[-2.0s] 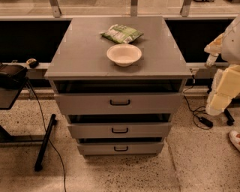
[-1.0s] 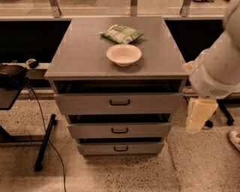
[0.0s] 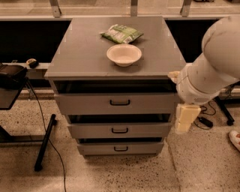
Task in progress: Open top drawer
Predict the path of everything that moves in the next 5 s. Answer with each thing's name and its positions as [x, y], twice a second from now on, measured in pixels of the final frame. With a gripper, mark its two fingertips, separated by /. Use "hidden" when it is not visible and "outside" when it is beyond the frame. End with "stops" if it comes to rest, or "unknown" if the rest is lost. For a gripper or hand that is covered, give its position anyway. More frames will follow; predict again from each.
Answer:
gray drawer with black handle: [119, 98] [119, 98] [119, 98] [119, 98] [119, 98] [119, 99] [119, 102] [119, 106] [119, 111] [119, 115] [120, 118]
robot gripper with yellow fingers: [168, 75]/[180, 132] [164, 80]/[176, 130] [159, 85]/[171, 128] [155, 89]/[166, 126] [151, 91]/[159, 122] [150, 94]/[157, 121] [149, 97]/[158, 124] [151, 105]/[162, 134] [155, 113]/[170, 143] [159, 119]/[173, 147] [164, 120]/[178, 147]

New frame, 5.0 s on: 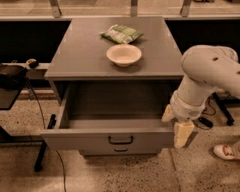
gray drawer with black handle: [120, 118] [120, 118] [120, 118] [120, 118] [120, 118] [120, 118] [120, 118] [120, 121] [120, 125] [120, 129] [120, 131]
robot gripper with yellow fingers: [164, 120]/[178, 147] [157, 114]/[162, 122] [148, 113]/[151, 115] [141, 114]/[143, 115] [137, 116]/[139, 117] [136, 119]/[138, 121] [136, 126]/[138, 128] [137, 132]/[140, 133] [140, 137]/[143, 138] [146, 147]/[149, 149] [150, 152]/[153, 154]

